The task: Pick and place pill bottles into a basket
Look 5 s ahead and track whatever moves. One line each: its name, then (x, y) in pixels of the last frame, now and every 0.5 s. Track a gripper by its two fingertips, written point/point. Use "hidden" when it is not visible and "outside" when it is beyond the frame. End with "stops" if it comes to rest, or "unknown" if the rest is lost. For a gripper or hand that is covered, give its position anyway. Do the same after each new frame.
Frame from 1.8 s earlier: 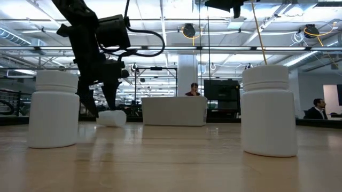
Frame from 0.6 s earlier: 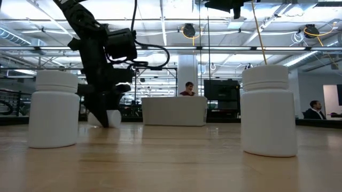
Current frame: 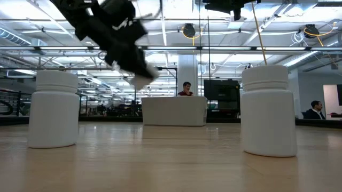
white pill bottle: (145, 77) (154, 63) (164, 49) (164, 44) (158, 45) (156, 44) (160, 42) (162, 46) (162, 45) (165, 41) (167, 38)
robot's left gripper: (156, 77)/(153, 78) (178, 24)/(178, 22) (176, 39)/(176, 37) (173, 53)/(172, 52) (161, 49)/(160, 50) (166, 43)/(164, 43) (170, 42)/(168, 43) (172, 47)/(170, 50) (171, 44)/(169, 47) (176, 38)/(174, 41) (177, 35)/(176, 39)
robot's right gripper: (203, 1)/(205, 7) (203, 6)/(205, 11) (197, 21)/(199, 26) (188, 26)/(190, 31) (188, 26)/(190, 32) (180, 27)/(181, 33) (166, 16)/(170, 29) (167, 24)/(172, 35) (170, 33)/(175, 43) (169, 28)/(173, 38) (169, 25)/(172, 34)

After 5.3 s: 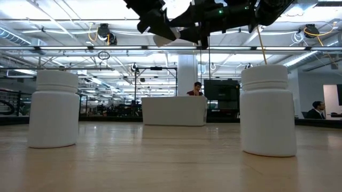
white pill bottle: (167, 37) (167, 36) (168, 32) (170, 27) (176, 24) (194, 10) hidden hidden hidden hidden hidden
robot's left gripper: (176, 35)/(175, 38) (176, 32)/(177, 38) (173, 24)/(174, 25) (164, 15)/(166, 16) (156, 26)/(156, 26) (155, 25)/(155, 24) (166, 15)/(167, 11) (171, 6)/outside outside outside outside
robot's right gripper: (168, 24)/(171, 33) (169, 25)/(171, 32) (172, 21)/(174, 28) (173, 25)/(175, 31) (175, 10)/(177, 18) outside/(198, 5) outside outside outside outside outside

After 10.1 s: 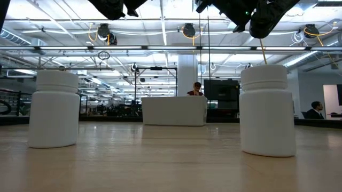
white pill bottle: hidden hidden hidden hidden hidden hidden (160, 47) (160, 63) (173, 72) (186, 79) (188, 84)
robot's left gripper: outside outside outside outside outside (175, 22)/(175, 18) (164, 43)/(165, 39) (160, 59)/(160, 55) (177, 66)/(177, 61) (192, 78)/(193, 73) (193, 82)/(193, 77)
robot's right gripper: outside outside outside outside outside outside outside/(204, 1) stops

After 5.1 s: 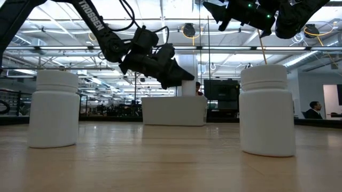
white pill bottle: (189, 85) (191, 91) (191, 98) (191, 101) hidden hidden hidden hidden hidden hidden hidden
robot's left gripper: (193, 82)/(194, 78) (195, 89)/(196, 84) (195, 92)/(196, 89) (196, 97)/(198, 94) (198, 97)/(199, 94) (199, 96)/(202, 92) (203, 85)/(204, 81) (199, 57)/(199, 52) (167, 40)/(166, 37) (158, 52)/(157, 49) (155, 55)/(155, 52)
robot's right gripper: outside/(203, 3) outside/(203, 2) outside/(203, 2) outside/(203, 2) outside/(203, 2) outside/(203, 2) outside/(203, 2) (200, 1)/(200, 12) (201, 3)/(202, 12) outside/(240, 12) (304, 24)/(298, 43)

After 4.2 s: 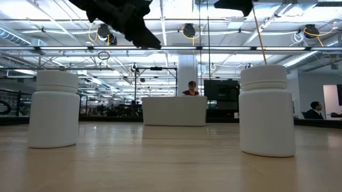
robot's left gripper: (161, 47)/(160, 43) (156, 54)/(156, 51) (155, 55)/(155, 52) (155, 55)/(155, 52) (156, 55)/(155, 51) stops
robot's right gripper: outside/(213, 5) outside/(260, 19) outside/(317, 20) outside outside outside outside outside outside outside outside/(242, 10)

